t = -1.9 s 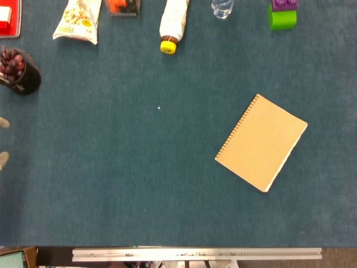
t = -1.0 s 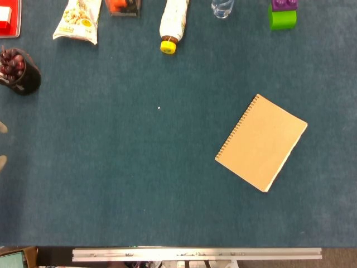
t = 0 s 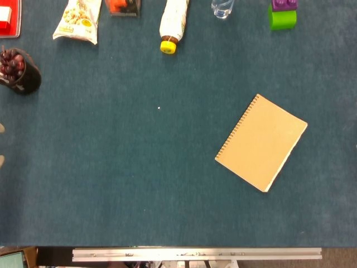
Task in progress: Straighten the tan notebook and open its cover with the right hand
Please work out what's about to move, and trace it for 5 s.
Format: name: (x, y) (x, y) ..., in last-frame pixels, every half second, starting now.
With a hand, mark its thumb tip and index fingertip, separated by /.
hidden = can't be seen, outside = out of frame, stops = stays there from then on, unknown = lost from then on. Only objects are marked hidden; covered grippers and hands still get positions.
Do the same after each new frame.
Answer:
right robot hand: outside (336, 156)/(325, 117) (305, 142)/(287, 123) (289, 146)/(264, 131) (278, 150)/(248, 140) (271, 151)/(240, 144) (263, 148)/(233, 141) (256, 148)/(227, 143) (252, 148)/(223, 143) stops

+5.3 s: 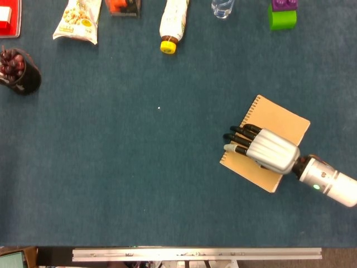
tan spiral notebook: (266, 143) (274, 147) (278, 151) (286, 154) stops
right robot hand: (254, 152)/(225, 147) (263, 160)/(235, 155) (270, 171)/(241, 168) (280, 179)/(252, 175) (285, 177)/(255, 171) (301, 163)/(270, 151) (324, 146)/(293, 130) (335, 145)/(303, 126) (320, 151)/(289, 134) (315, 152)/(285, 136) (313, 152)/(284, 136)

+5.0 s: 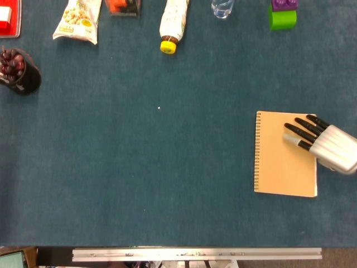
tan spiral notebook: (286, 154) (286, 154) (284, 153) (276, 151) (272, 151) (273, 153) (296, 161) (311, 168) (310, 168) (303, 165) (284, 162)
right robot hand: (313, 152)/(284, 136) (312, 151)/(283, 135) (309, 150)/(280, 135) (304, 149)/(276, 134) (300, 149)/(282, 141) (300, 150)/(289, 145) (316, 154)/(308, 149) (321, 156)/(313, 151) (310, 152)/(293, 137) (296, 146)/(269, 118) (280, 138)/(258, 107)

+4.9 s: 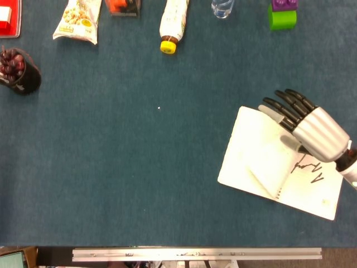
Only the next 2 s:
right robot hand: (282, 138)/(260, 107) (268, 135)/(248, 104) (273, 133)/(254, 103) outside outside

